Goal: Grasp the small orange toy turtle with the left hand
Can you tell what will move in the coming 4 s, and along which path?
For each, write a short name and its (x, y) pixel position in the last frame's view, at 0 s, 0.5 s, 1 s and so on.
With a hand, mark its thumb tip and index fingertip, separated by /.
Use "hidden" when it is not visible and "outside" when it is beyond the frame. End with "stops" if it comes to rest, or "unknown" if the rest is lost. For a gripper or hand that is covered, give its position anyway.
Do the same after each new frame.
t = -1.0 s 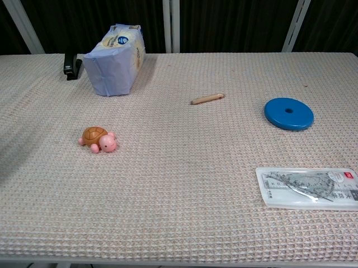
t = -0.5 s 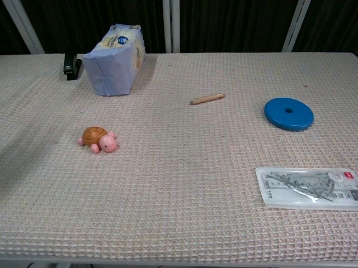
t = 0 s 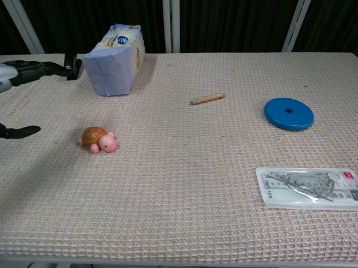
orange and pink toy turtle: (98, 140) (98, 140) (97, 141) (92, 144) (88, 142) (86, 144) (85, 143) (84, 141) (84, 139)
left robot hand: (40, 128)/(72, 74) (73, 145)/(100, 111) (82, 148)/(103, 126) (86, 147)/(90, 136) (82, 146)/(91, 128) (79, 151)/(94, 127) (81, 150)/(85, 136) outside outside

